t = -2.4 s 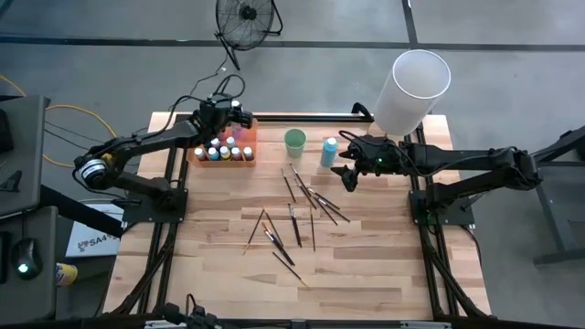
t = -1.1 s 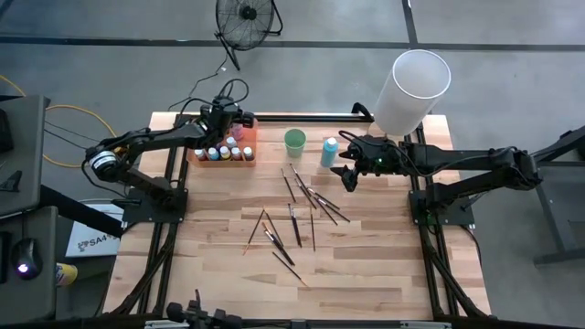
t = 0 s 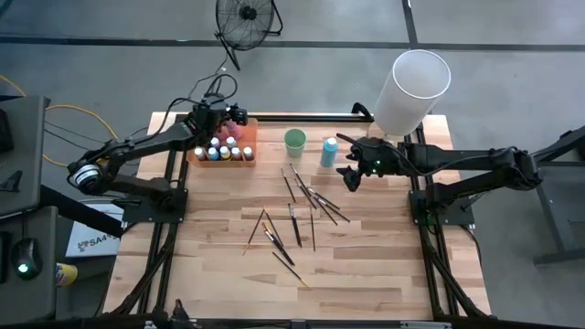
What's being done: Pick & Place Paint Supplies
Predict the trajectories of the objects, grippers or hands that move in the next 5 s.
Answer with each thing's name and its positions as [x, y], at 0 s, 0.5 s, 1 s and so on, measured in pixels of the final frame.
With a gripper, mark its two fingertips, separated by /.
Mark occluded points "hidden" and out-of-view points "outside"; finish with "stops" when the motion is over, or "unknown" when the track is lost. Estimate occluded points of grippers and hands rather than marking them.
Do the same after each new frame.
blue paint bottle: [329, 153] [329, 153] [329, 153] [327, 153] [323, 152] [322, 153] [321, 159] [320, 162] [319, 166] stops
robot's left gripper: [224, 101]/[237, 103] [224, 89]/[237, 92] [235, 84]/[246, 89] [240, 87]/[250, 93] [243, 91]/[253, 97] [249, 97]/[257, 104] [274, 115]/[275, 126] [313, 138]/[311, 151] [325, 149]/[324, 163] stops
robot's right gripper: [336, 170]/[345, 158] [347, 180]/[357, 170] [335, 175]/[345, 165] [327, 165]/[338, 158] [312, 156]/[323, 149] [310, 160]/[316, 155] [311, 168]/[315, 162] [308, 173]/[310, 165] [307, 178]/[309, 170] stops

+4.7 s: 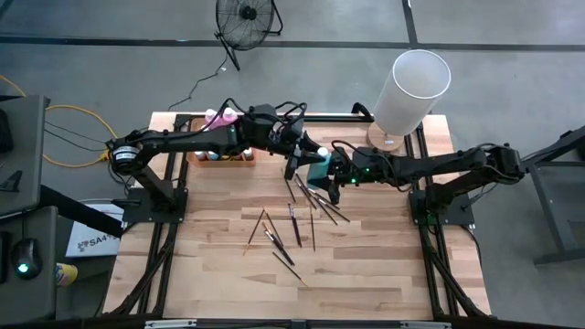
blue paint bottle: [319, 167] [320, 168] [297, 151] [274, 133] [252, 121] [248, 127] [244, 133] [242, 136] stops
robot's left gripper: [326, 152]/[325, 159] [326, 151]/[326, 158] [320, 136]/[322, 142] [274, 91]/[280, 96] [251, 101]/[257, 104] [243, 110]/[249, 112] [242, 114]/[248, 116] [243, 116]/[249, 119] [242, 116]/[252, 120] [248, 103]/[259, 108] [243, 86]/[254, 93]
robot's right gripper: [307, 180]/[309, 172] [310, 183]/[312, 172] [330, 185]/[334, 173] [337, 179]/[341, 167] [337, 176]/[342, 164] [337, 173]/[343, 161] [337, 173]/[343, 161] [337, 173]/[343, 161] [337, 173]/[343, 161] [336, 177]/[342, 165] [339, 196]/[344, 183]

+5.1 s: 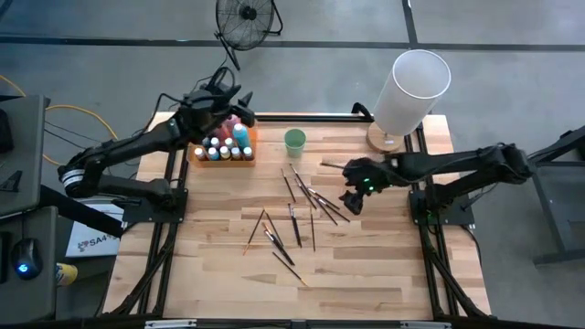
thin black paintbrush: [333, 209] [333, 209] hidden hidden hidden hidden [309, 167] [302, 134] [295, 129] [294, 135] [297, 138]
short silver-tipped paintbrush: [324, 198] [324, 198] [324, 198] [325, 194] [330, 180] [337, 166] [341, 159] hidden [352, 141] [355, 138] hidden
robot's left gripper: [241, 86]/[252, 92] [242, 95]/[252, 102] [245, 97]/[254, 105] [245, 97]/[254, 105] [246, 97]/[254, 105] [254, 103]/[261, 112] [277, 124]/[278, 134] stops
robot's right gripper: [339, 199]/[345, 186] [341, 219]/[349, 211] [340, 220]/[345, 215] [343, 220]/[344, 218] [342, 223]/[342, 223] [331, 213]/[331, 213] [306, 176]/[306, 176] [301, 138]/[302, 138] [294, 136]/[294, 136] [294, 137]/[297, 135] [302, 128]/[307, 125]

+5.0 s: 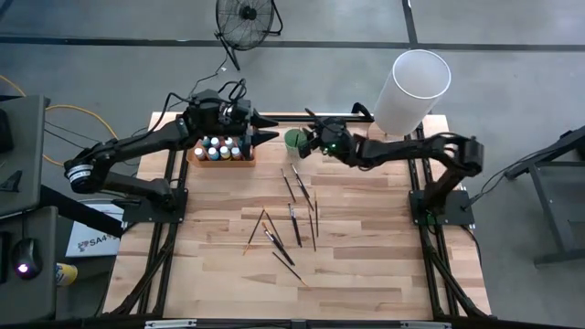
short silver-tipped paintbrush: hidden hidden hidden hidden [356, 139] [354, 141] [351, 143] [348, 146] [344, 147] [339, 148] [315, 131]
robot's right gripper: [302, 128]/[307, 125] [327, 148]/[331, 145] [329, 157]/[335, 151] [334, 153]/[342, 147] [340, 149]/[347, 143] [347, 141]/[355, 136] [345, 146]/[352, 141] [345, 159]/[350, 154] [346, 160]/[347, 160] [342, 158]/[342, 158] [315, 136]/[315, 136]

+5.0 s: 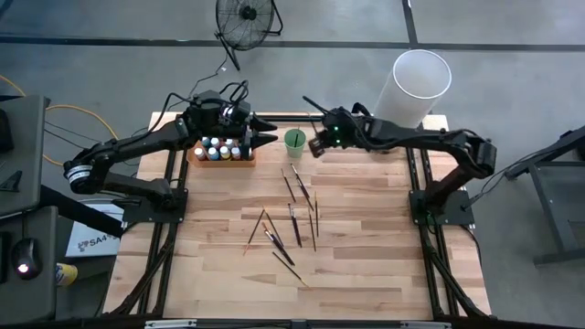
short silver-tipped paintbrush: [315, 131] [298, 129] [295, 133] [293, 137] stops
robot's left gripper: [277, 128]/[277, 137] [277, 128]/[277, 137] [277, 128]/[277, 137] [277, 128]/[277, 137] [276, 127]/[277, 137] [276, 127]/[276, 137] [275, 130]/[275, 139] [271, 137]/[269, 148] [268, 145]/[265, 155] stops
robot's right gripper: [315, 136]/[315, 136] [296, 129]/[296, 128] [294, 134]/[295, 133] [294, 134]/[299, 132] [311, 164]/[317, 162] [307, 190]/[312, 188] [311, 194]/[320, 192] [310, 199]/[319, 197] [315, 198]/[323, 196] [313, 198]/[321, 196] [314, 204]/[322, 202]

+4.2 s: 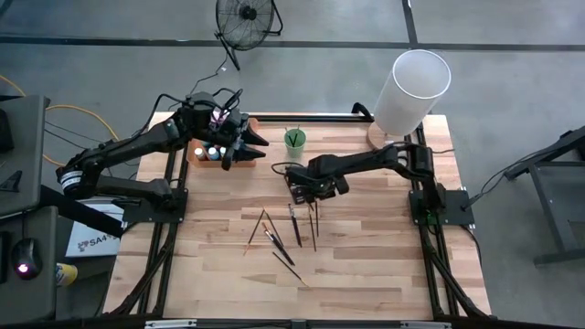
gold-tipped black paintbrush: [316, 215] [318, 215] [321, 215] [323, 215] [317, 202] [312, 188] [306, 168] [300, 147] [297, 135] hidden [296, 133]
robot's right gripper: [314, 199]/[322, 197] [313, 201]/[321, 199] [315, 205]/[321, 204] [319, 206]/[319, 206] [317, 204]/[317, 204] [309, 174]/[309, 174] [299, 114]/[299, 114] [296, 113]/[296, 113] [291, 120]/[296, 119] [304, 147]/[312, 143] [310, 207]/[316, 205]

